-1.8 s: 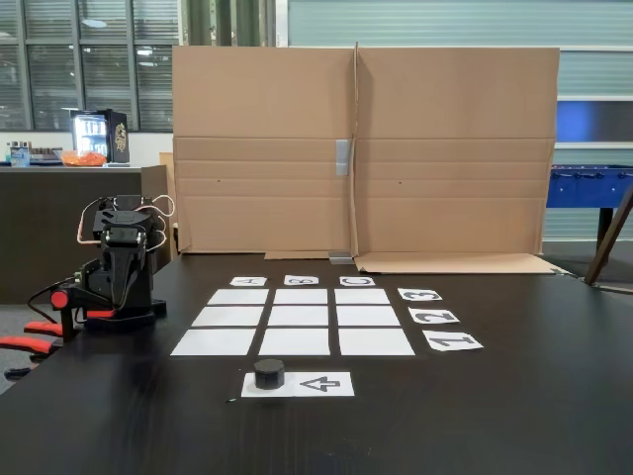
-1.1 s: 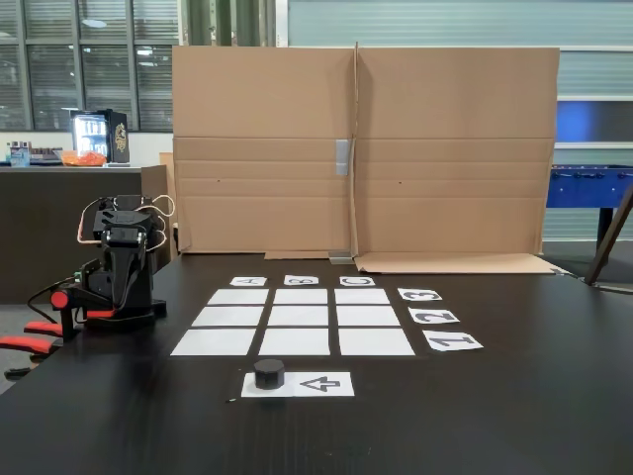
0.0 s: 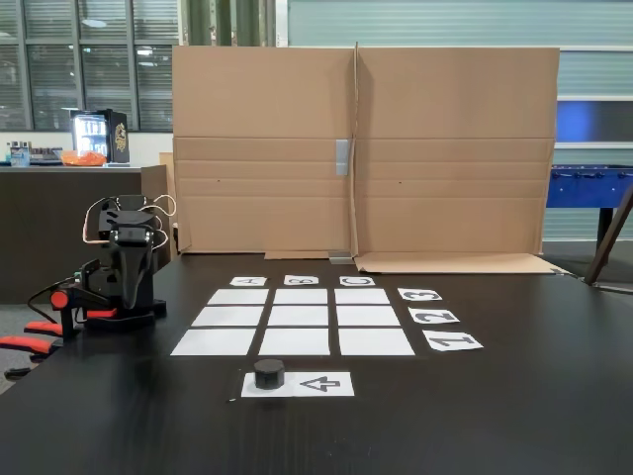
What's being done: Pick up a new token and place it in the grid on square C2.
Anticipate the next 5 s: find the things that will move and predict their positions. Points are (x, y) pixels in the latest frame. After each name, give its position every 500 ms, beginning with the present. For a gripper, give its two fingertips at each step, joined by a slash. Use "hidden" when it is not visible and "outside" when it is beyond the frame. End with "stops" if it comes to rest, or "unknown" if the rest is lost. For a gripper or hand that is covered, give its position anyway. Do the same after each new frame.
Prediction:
gripper: (127, 310)/(127, 309) (141, 301)/(144, 285) (145, 256)/(151, 239) (147, 256)/(159, 234) (160, 275)/(176, 260) (185, 300)/(210, 292) (220, 324)/(256, 323) (247, 335)/(287, 343) (254, 351)/(292, 365) (258, 361)/(296, 377) (258, 366)/(295, 386)

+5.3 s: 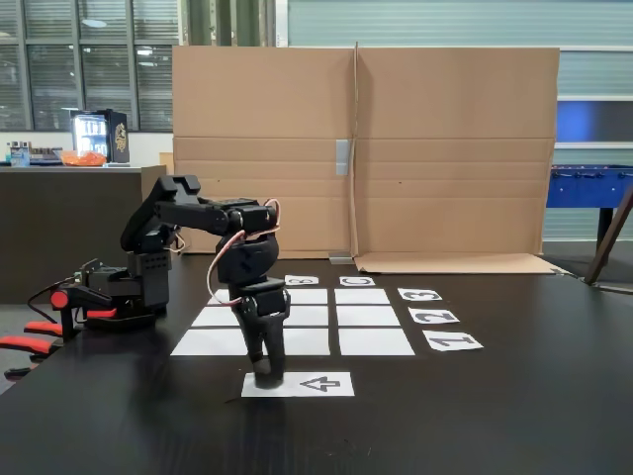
black cylindrical token: (269, 374) (271, 371) (278, 333) (295, 304) (310, 285) (324, 272) (331, 287) (344, 291) (351, 298) (358, 304) (365, 310)
gripper: (261, 376)/(276, 385) (262, 378)/(273, 384) (270, 341)/(282, 344) (286, 310)/(300, 311) (303, 287)/(319, 285) (315, 281)/(331, 280) (322, 295)/(338, 294) (334, 298)/(350, 296) (343, 304)/(359, 303) (347, 304)/(363, 302) (346, 308)/(373, 305)

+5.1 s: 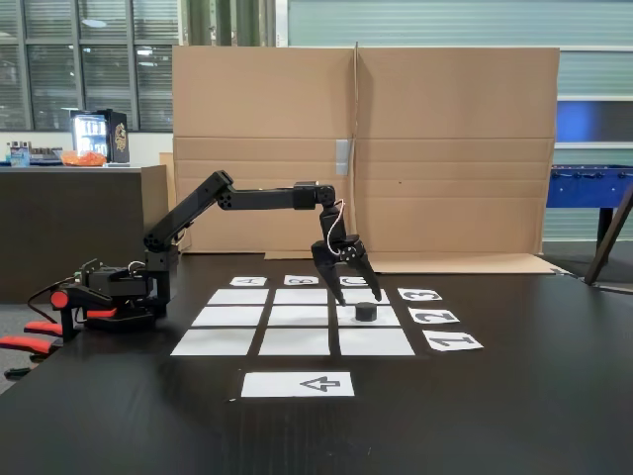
gripper: (347, 307)/(376, 304) (351, 294)/(385, 286) (338, 252)/(374, 229) (295, 221)/(324, 183) (218, 192)/(225, 169) (153, 194)/(154, 187) (139, 219)/(139, 218) (133, 248)/(133, 248) (127, 279)/(127, 279) (125, 291)/(125, 291) (125, 293)/(125, 293)

